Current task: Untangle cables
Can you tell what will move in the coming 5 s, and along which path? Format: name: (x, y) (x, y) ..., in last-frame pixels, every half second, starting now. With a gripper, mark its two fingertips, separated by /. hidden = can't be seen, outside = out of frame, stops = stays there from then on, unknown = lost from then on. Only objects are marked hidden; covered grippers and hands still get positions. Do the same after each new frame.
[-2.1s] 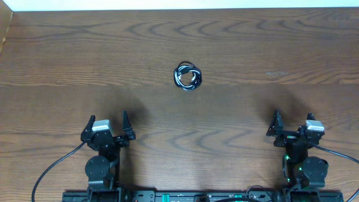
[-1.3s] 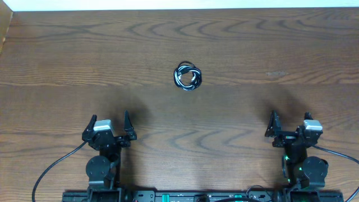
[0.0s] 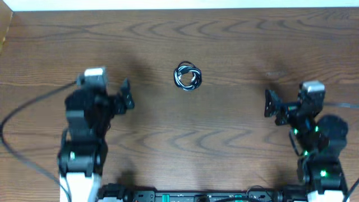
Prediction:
black cable: (188, 76) (188, 76) (188, 76) (188, 76) (189, 74) (195, 71) (204, 69) (207, 72) (203, 74) (199, 73) (200, 73)
white cable: (187, 77) (187, 77) (187, 77) (187, 77) (189, 76) (195, 72) (203, 70) (206, 72) (202, 75) (197, 73) (198, 73)
robot's left gripper: (100, 82)/(131, 80) (156, 68)/(182, 69) (172, 75)/(187, 73) (173, 82)/(183, 78) (178, 80)/(179, 79) (189, 58)/(190, 57) (197, 60)/(199, 61) (196, 72)/(197, 72) (192, 69)/(193, 69) (188, 67)/(189, 67) (190, 68)/(191, 68)
robot's right gripper: (266, 87)/(297, 84) (255, 66)/(281, 64) (254, 61)/(279, 59) (259, 60)/(286, 61) (263, 60)/(291, 61) (250, 56)/(273, 54) (221, 62)/(239, 56) (214, 68)/(216, 67) (227, 78)/(227, 78) (220, 74)/(236, 74) (208, 56)/(219, 55)

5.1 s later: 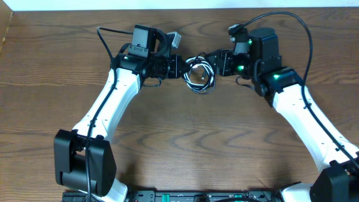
black cable: (200, 74) (200, 72) (200, 69) (204, 65) (204, 59) (205, 57) (211, 55) (224, 56) (213, 71) (211, 81) (211, 84)
white cable: (199, 73) (198, 71) (198, 69) (201, 64) (199, 56) (199, 52) (201, 49) (198, 47) (197, 54) (204, 63) (205, 63)
robot's left gripper: (190, 67)/(191, 67) (190, 65)/(191, 65) (192, 63)/(193, 63) (194, 62)/(195, 62) (190, 46)/(190, 45) (187, 45)/(187, 44) (190, 47)/(190, 45) (186, 45)/(186, 43) (185, 51)/(186, 50) (199, 60)/(200, 60) (203, 60)/(203, 60)
robot's right gripper: (205, 57)/(215, 57) (191, 60)/(195, 62) (191, 63)/(191, 63) (208, 68)/(208, 68) (232, 79)/(232, 79) (214, 63)/(224, 64) (223, 64)/(235, 69) (269, 82)/(282, 87) (242, 59)/(255, 60) (207, 57)/(214, 59) (203, 55)/(209, 58)

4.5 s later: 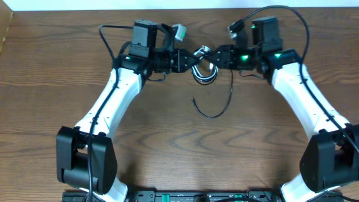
black cable: (211, 81) (211, 84) (210, 87) (210, 89) (204, 88) (202, 87) (202, 87) (205, 85) (206, 83) (203, 85) (199, 86)
white cable: (204, 63) (205, 63) (207, 64) (208, 64) (200, 61) (197, 61) (198, 62) (200, 60) (203, 58) (200, 58) (197, 60)
robot's left gripper: (199, 60)/(200, 60) (203, 60)/(203, 60) (205, 56)/(206, 56) (206, 55)/(206, 54) (197, 49)/(198, 49) (197, 49)/(198, 49) (196, 49)/(197, 48) (199, 50)/(199, 49) (204, 46)/(205, 46) (194, 46)/(194, 46) (192, 53)/(192, 52)
robot's right gripper: (207, 57)/(214, 59) (203, 55)/(209, 58) (207, 54)/(211, 56) (210, 55)/(210, 55) (201, 59)/(203, 59) (199, 56)/(202, 58) (197, 57)/(199, 59) (196, 55)/(199, 57) (193, 62)/(196, 64) (204, 68)/(207, 69) (207, 68)/(212, 68)

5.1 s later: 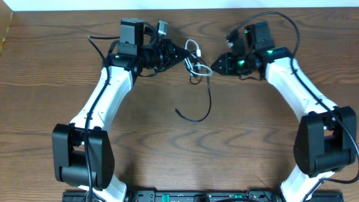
black cable: (198, 86) (196, 89) (197, 88) (201, 86) (207, 83) (211, 80) (201, 76) (199, 75) (201, 72) (205, 83) (208, 83)
white cable: (196, 60) (188, 63) (186, 64) (188, 63) (190, 62) (189, 63) (180, 66) (180, 67) (183, 64) (180, 71) (180, 68)
robot's left gripper: (189, 54)/(190, 53) (185, 52)/(186, 51) (180, 50)/(180, 49) (180, 50)/(180, 49) (180, 50)/(179, 49) (177, 52)/(177, 51) (175, 55)/(175, 54) (177, 56)/(177, 55) (182, 58)/(182, 57) (171, 58)/(171, 57) (166, 61)/(166, 60)
robot's right gripper: (212, 67)/(218, 68) (217, 61)/(226, 62) (201, 69)/(212, 65) (200, 72)/(209, 64) (206, 71)/(206, 71) (240, 51)/(240, 51) (251, 56)/(255, 57) (198, 77)/(210, 67) (200, 67)/(200, 66) (201, 75)/(201, 75) (206, 72)/(206, 72)

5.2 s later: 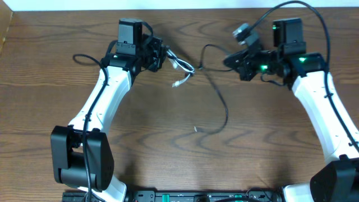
black cable: (208, 81) (211, 66) (199, 77) (193, 83) (195, 83) (200, 79) (211, 81) (213, 87) (208, 82) (204, 81) (202, 83)
white cable: (180, 66) (196, 42) (189, 45) (190, 48) (192, 50) (195, 47) (202, 51) (206, 61) (204, 63) stops
robot's left gripper: (169, 48)/(170, 47) (193, 30)/(194, 30) (189, 37)/(189, 37) (190, 39)/(190, 40) (193, 40)/(193, 40) (197, 40)/(197, 40) (198, 33)/(198, 33) (180, 17)/(180, 17) (190, 39)/(190, 39) (197, 46)/(201, 45) (191, 55)/(196, 54)
robot's right gripper: (224, 62)/(224, 62) (250, 57)/(250, 57) (239, 77)/(251, 77) (220, 62)/(229, 57) (206, 56)/(213, 51) (203, 52)/(214, 53) (208, 60)/(217, 62) (227, 72)/(236, 75) (228, 74)/(238, 76) (231, 73)/(242, 76) (231, 76)/(242, 78)

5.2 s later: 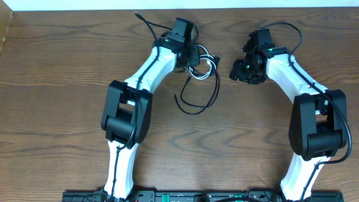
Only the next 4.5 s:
black cable: (201, 83) (199, 83) (198, 84) (199, 87) (204, 82) (202, 91) (201, 94) (201, 94) (202, 96) (205, 98)
white cable: (202, 63) (202, 64) (203, 65) (207, 66) (210, 58) (201, 74) (198, 80) (198, 80) (199, 81) (200, 83)
robot's left gripper: (194, 60)/(199, 59) (194, 64)/(198, 64) (197, 67)/(198, 67) (208, 57)/(209, 57) (210, 53)/(210, 53) (208, 51)/(209, 51) (207, 51)/(208, 51) (188, 59)/(198, 60) (183, 67)/(191, 68) (183, 78)/(189, 79)
robot's right gripper: (231, 76)/(242, 78) (231, 76)/(242, 78) (230, 76)/(242, 78) (224, 56)/(235, 55) (218, 55)/(228, 53) (213, 59)/(223, 54) (213, 61)/(223, 59) (223, 60)/(235, 61) stops

